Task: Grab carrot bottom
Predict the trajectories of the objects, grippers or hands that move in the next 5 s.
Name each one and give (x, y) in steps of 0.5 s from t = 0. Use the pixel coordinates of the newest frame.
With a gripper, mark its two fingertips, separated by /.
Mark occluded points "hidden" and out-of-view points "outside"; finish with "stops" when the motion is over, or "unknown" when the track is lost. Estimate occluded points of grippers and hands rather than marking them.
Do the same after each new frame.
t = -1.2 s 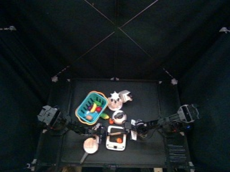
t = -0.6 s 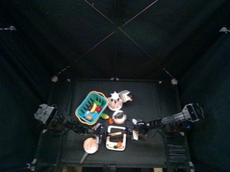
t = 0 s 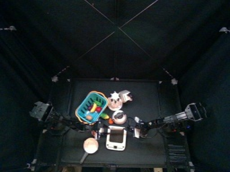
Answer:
toy knife with pale blade: (119, 128) (122, 125) (125, 122) (134, 113) (137, 113) stops
teal basket of toy food: (92, 108) (92, 108) (92, 108) (92, 108) (92, 108) (92, 108) (92, 108) (92, 108) (92, 106) (91, 105) (89, 101)
robot's left gripper: (109, 128)/(109, 136) (106, 126)/(105, 134) (103, 124)/(102, 132) (103, 125)/(102, 133) (103, 125)/(102, 133) (103, 125)/(102, 133) (103, 123)/(102, 131) (109, 119)/(110, 127) (111, 118)/(112, 125) (108, 117)/(108, 125) (103, 113)/(104, 120)
robot's right gripper: (126, 130)/(126, 127) (128, 129)/(128, 126) (133, 125)/(133, 123) (142, 116)/(143, 115) (140, 116)/(144, 113) (140, 116)/(144, 112) (139, 117)/(142, 113) stops

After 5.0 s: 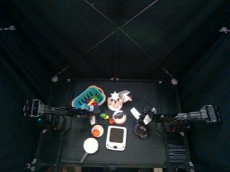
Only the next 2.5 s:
robot's left gripper: (103, 113)/(104, 120) (111, 116)/(111, 124) (113, 116)/(113, 124) (113, 117)/(113, 125) stops

